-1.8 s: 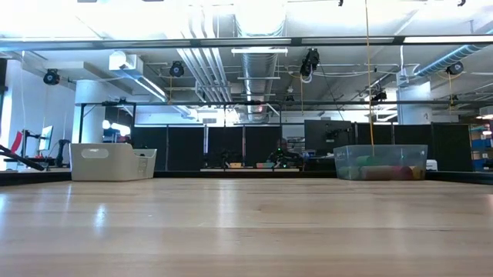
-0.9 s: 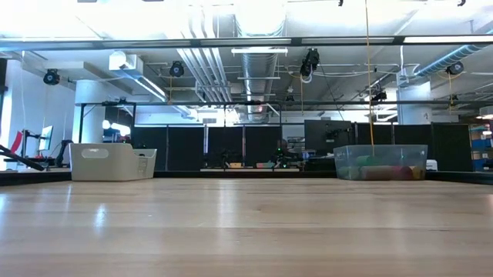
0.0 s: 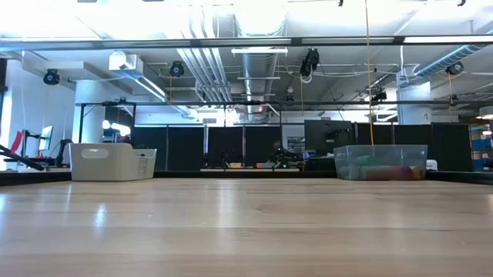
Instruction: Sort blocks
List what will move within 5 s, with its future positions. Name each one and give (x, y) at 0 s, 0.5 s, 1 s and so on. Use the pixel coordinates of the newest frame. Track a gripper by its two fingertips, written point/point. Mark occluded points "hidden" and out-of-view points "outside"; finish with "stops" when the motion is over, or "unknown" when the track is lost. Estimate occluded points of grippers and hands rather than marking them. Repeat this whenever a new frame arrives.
white plastic basket: hidden (14, 145) (40, 146) (40, 146) (40, 146) (39, 146) (39, 146) hidden hidden hidden hidden

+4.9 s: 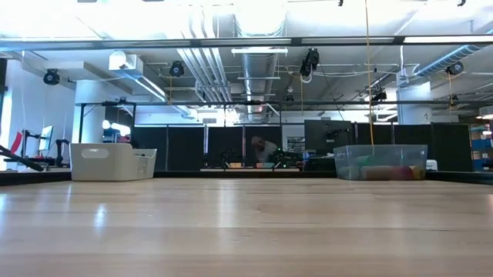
left gripper: outside outside outside outside (187, 44)/(186, 48) (177, 71)/(176, 76) (153, 75)/(153, 79) (141, 74)/(140, 78) (129, 76)/(129, 80) (127, 72)/(126, 76) (127, 68)/(126, 72)
right gripper: outside outside outside outside outside (355, 81)/(356, 82) (360, 76)/(361, 80) (378, 70)/(379, 73) (388, 66)/(388, 70) (389, 70)/(390, 74) (392, 75)/(392, 80)

